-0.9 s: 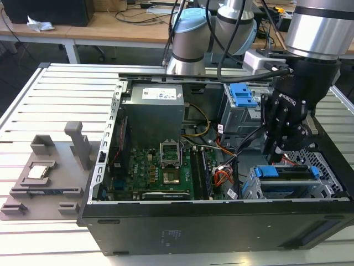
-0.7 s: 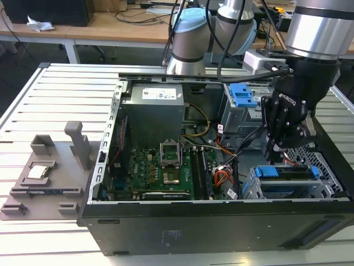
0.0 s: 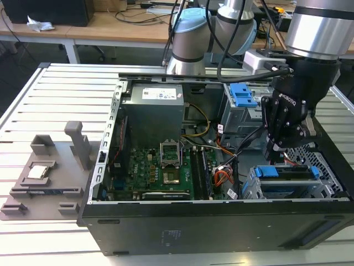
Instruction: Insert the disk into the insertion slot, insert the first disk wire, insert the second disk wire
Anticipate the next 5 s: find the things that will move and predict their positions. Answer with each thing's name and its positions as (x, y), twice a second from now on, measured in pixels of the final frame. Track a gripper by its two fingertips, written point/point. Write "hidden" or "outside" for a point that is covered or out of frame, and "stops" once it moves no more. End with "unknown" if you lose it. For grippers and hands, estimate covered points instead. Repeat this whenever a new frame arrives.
gripper: (272, 157)/(272, 157) (271, 154)/(275, 159) (274, 153)/(278, 158) (276, 152)/(281, 157) (278, 150)/(282, 155) (275, 154)/(280, 159) (275, 155)/(279, 160) (276, 157)/(278, 159) (276, 157)/(278, 159) (279, 158)/(280, 159) (281, 159)/(282, 161)

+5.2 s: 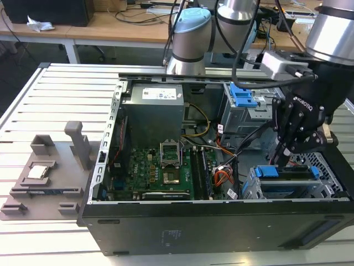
gripper: (280, 158)/(281, 160) (282, 163)/(283, 164) (283, 159)/(284, 161) (285, 162)/(286, 164) (287, 162)/(288, 164) (288, 161)/(289, 163) (288, 162)/(290, 164) (289, 163)/(290, 165) stops

